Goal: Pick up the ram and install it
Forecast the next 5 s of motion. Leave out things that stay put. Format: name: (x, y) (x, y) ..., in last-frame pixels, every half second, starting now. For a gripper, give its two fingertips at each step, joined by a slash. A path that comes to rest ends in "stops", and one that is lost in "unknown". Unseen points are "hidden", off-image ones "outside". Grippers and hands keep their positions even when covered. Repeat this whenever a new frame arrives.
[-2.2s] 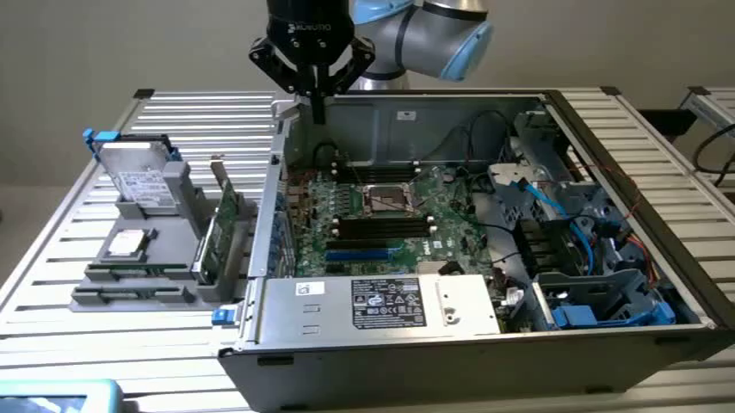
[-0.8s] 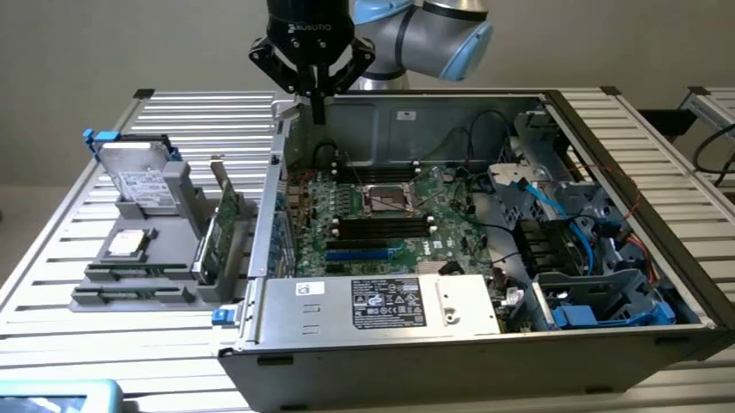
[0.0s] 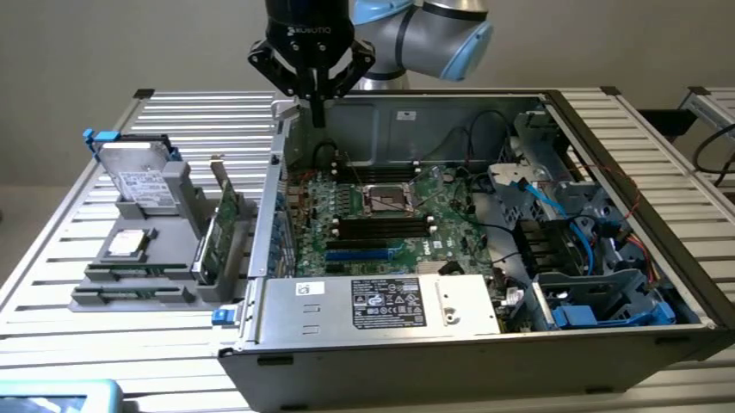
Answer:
gripper: (317, 124)/(317, 124) (304, 126)/(303, 126) (285, 129)/(284, 129) (266, 134)/(265, 134) (246, 140)/(246, 140) (227, 145)/(226, 145) (216, 156)/(216, 156) (210, 169)/(209, 169) (195, 178)/(195, 177) (174, 181)/(173, 181) (154, 187)/(153, 187)

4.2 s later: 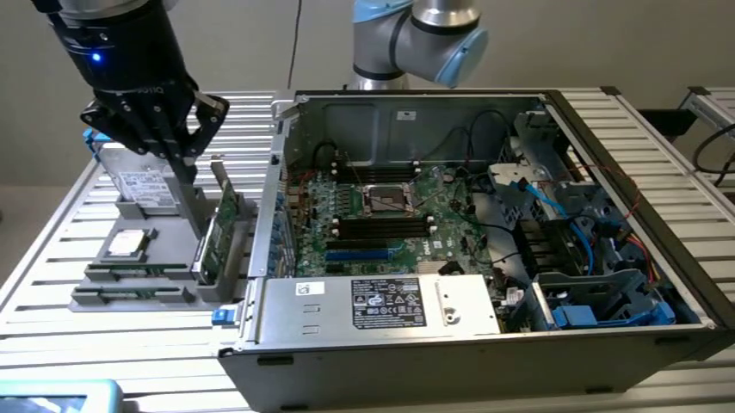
gripper: (187, 179)/(186, 179) (165, 183)/(165, 183) (147, 189)/(147, 189) (131, 195)/(130, 195) (121, 202)/(121, 202) (120, 209)/(119, 209) (122, 215)/(122, 215) (126, 220)/(126, 220) stops

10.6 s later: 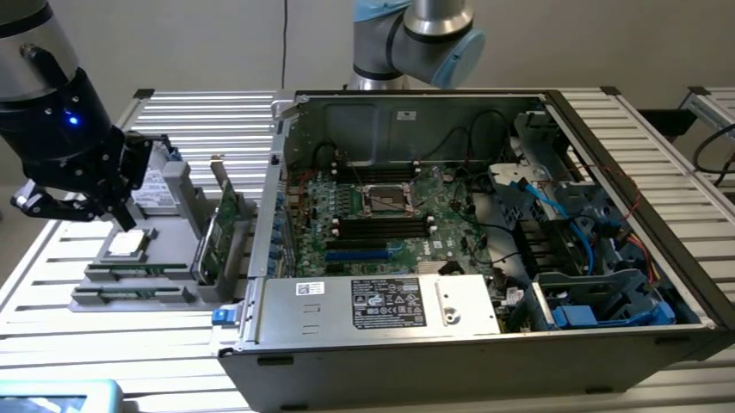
gripper: (126, 227)/(125, 227) (126, 227)/(125, 227) (126, 227)/(125, 228) (126, 227)/(126, 228) (126, 228)/(126, 228) (126, 228)/(125, 228) (126, 228)/(125, 229) (125, 228)/(125, 229) (127, 225)/(123, 232) (120, 225)/(112, 240) (119, 231)/(110, 245)

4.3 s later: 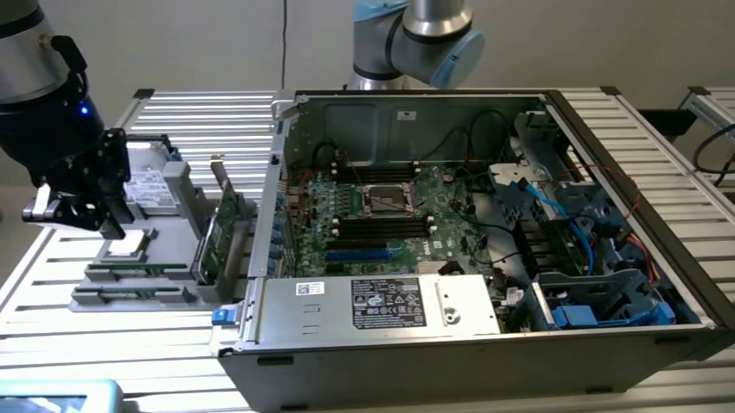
gripper: (125, 223)/(117, 238) (118, 228)/(109, 243) (121, 234)/(113, 248) (124, 239)/(116, 253) (126, 245)/(118, 260) (129, 250)/(121, 265) (133, 252)/(123, 272) (133, 257)/(122, 276) (135, 261)/(125, 280) (137, 265)/(128, 285) (140, 269)/(131, 289)

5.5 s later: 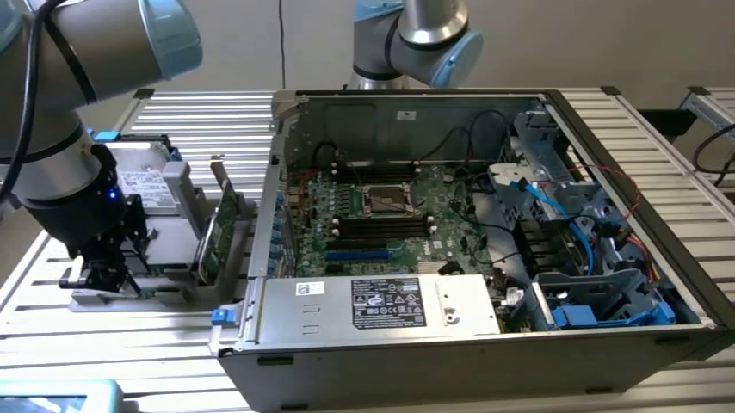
green RAM stick: (131, 294) (131, 294) (131, 294) (131, 294) (131, 294) (130, 292) (129, 291) (126, 287) (118, 277) (110, 266) (102, 255)
gripper: (141, 274)/(132, 293) (143, 277)/(134, 297) (144, 279)/(136, 298) (145, 280)/(136, 300) (146, 282)/(137, 301) (147, 282)/(138, 301) (145, 286)/(140, 298) (137, 284)/(137, 286) (130, 275)/(129, 277) (122, 265)/(121, 267) (113, 254)/(112, 256)

